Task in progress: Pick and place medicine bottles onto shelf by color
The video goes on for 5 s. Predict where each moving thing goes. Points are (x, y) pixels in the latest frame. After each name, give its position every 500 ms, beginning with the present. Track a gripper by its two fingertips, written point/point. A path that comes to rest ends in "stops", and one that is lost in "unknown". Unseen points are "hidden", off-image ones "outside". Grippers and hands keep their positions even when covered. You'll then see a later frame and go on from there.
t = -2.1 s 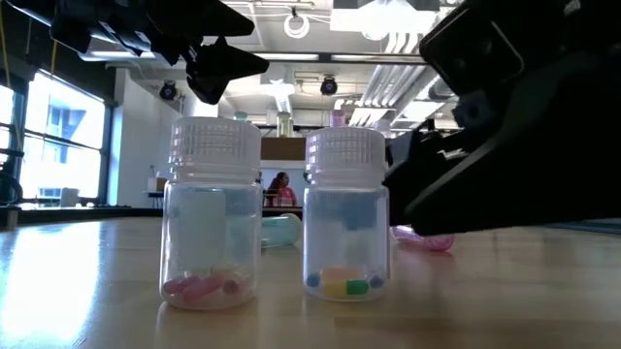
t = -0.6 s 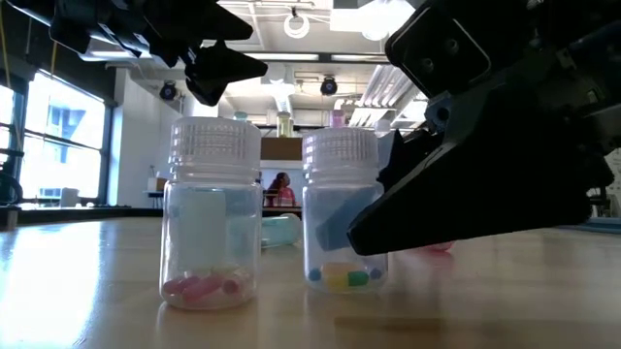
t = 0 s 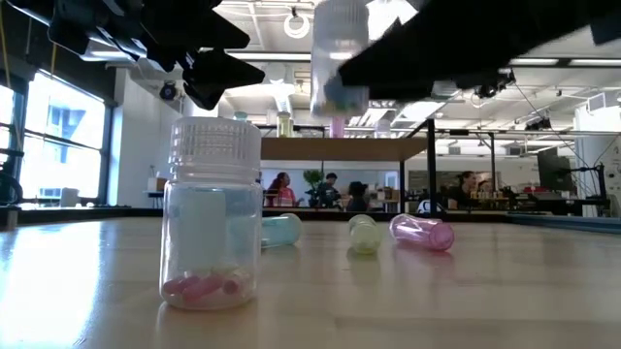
clear bottle with multicolored pills: (341, 56) (365, 0) hidden hidden (392, 107) (393, 114) (393, 121) stops
robot's right gripper: (337, 84)/(327, 95) outside/(363, 5) (389, 20)/(401, 25) (381, 91)/(393, 95) (382, 122)/(394, 125) (383, 130)/(394, 132) (383, 131)/(394, 133) (381, 131)/(395, 133) (381, 131)/(396, 134) (386, 113)/(401, 118) (386, 79)/(396, 89)

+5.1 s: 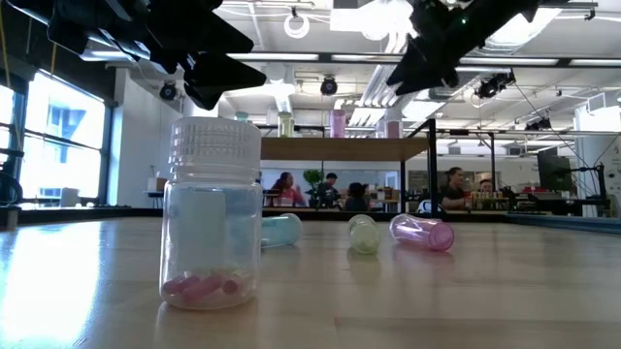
robot's left gripper: (265, 79)/(253, 51) (265, 79)/(253, 51) (264, 80)/(253, 51) (264, 81)/(252, 53) (259, 78)/(246, 46) (246, 71)/(227, 36) (243, 77)/(223, 42) (240, 80)/(223, 51) (234, 111)/(227, 83) (261, 143)/(264, 125) (249, 202)/(256, 191)
robot's right gripper: (388, 87)/(396, 96) (392, 107)/(400, 113) (384, 119)/(394, 124) (385, 101)/(394, 108) (400, 52)/(399, 71) (418, 74)/(420, 99) outside/(390, 29) (424, 75)/(435, 96) (422, 129)/(434, 141) (407, 134)/(419, 143) (410, 138)/(422, 145)

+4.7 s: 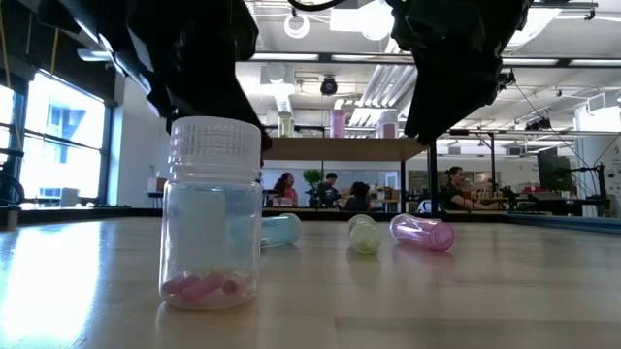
translucent teal bottle: (265, 232) (265, 232) (265, 231) (266, 231) (272, 209) (281, 174) (288, 102) hidden hidden hidden hidden
robot's left gripper: (260, 167)/(267, 152) (255, 196)/(263, 184) (265, 231)/(277, 224) (255, 244)/(263, 243) (254, 245)/(257, 246) (270, 188)/(271, 184) (286, 94)/(286, 86) (301, 78)/(300, 66) (291, 41)/(287, 26) outside outside
robot's right gripper: (408, 137)/(420, 144) (410, 137)/(422, 145) (408, 137)/(421, 144) (408, 136)/(420, 144) (409, 136)/(420, 144) (386, 77)/(390, 89) (376, 37)/(378, 47) outside/(353, 7) outside outside outside

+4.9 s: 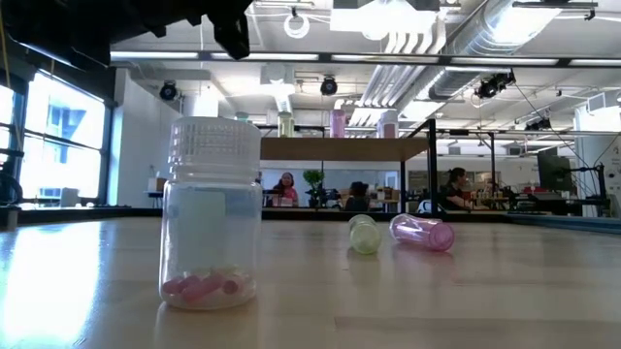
translucent teal bottle: hidden hidden hidden hidden hidden (281, 0) (286, 13) (295, 35) (301, 49) (288, 87) (267, 64)
robot's left gripper: outside outside outside outside outside outside (289, 32)/(287, 6) (246, 54)/(247, 37) (229, 80)/(230, 66) (225, 87)/(226, 72) (237, 89)/(235, 75)
robot's right gripper: outside outside outside outside outside outside outside (290, 19)/(293, 28) (300, 35)/(304, 42) (282, 88)/(286, 96) (260, 38)/(261, 49)

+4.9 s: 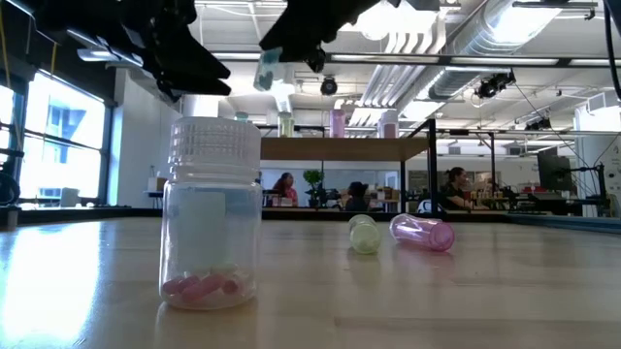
translucent teal bottle: (269, 66) (262, 55) (256, 54) (252, 55) (251, 53) (248, 47) (244, 41) (239, 39) (239, 33) stops
robot's left gripper: (231, 91)/(230, 77) (252, 83)/(253, 69) (256, 72)/(258, 58) (257, 69)/(257, 63) (257, 68)/(257, 63) (257, 60)/(258, 55) (249, 56)/(250, 49) (247, 52)/(245, 45) (247, 47)/(245, 39) stops
robot's right gripper: (264, 48)/(265, 59) (259, 36)/(260, 46) (249, 34)/(250, 44) (249, 34)/(250, 45) (249, 33)/(250, 45) outside (300, 43)/(297, 61) (263, 48)/(265, 67) (255, 24)/(259, 44) (238, 15)/(244, 37) (234, 16)/(240, 34)

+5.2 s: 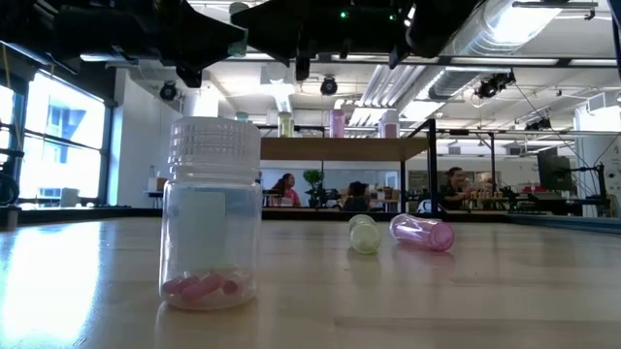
translucent teal bottle: (238, 30) (237, 34) (237, 40) (240, 45) (249, 46) (242, 55) (232, 66) (221, 77) stops
robot's left gripper: (247, 44)/(246, 36) (247, 46)/(245, 39) (247, 54)/(245, 46) (247, 66)/(245, 50) (245, 65)/(244, 49) (233, 52)/(230, 39) (221, 38)/(213, 20) (226, 62)/(217, 44) (228, 70)/(220, 53) stops
robot's right gripper: (232, 19)/(236, 33) (222, 24)/(226, 37) (223, 29)/(226, 39) (225, 34)/(228, 44) (237, 39)/(240, 47) (239, 63)/(243, 71) (215, 77)/(221, 85) (203, 73)/(209, 81) stops

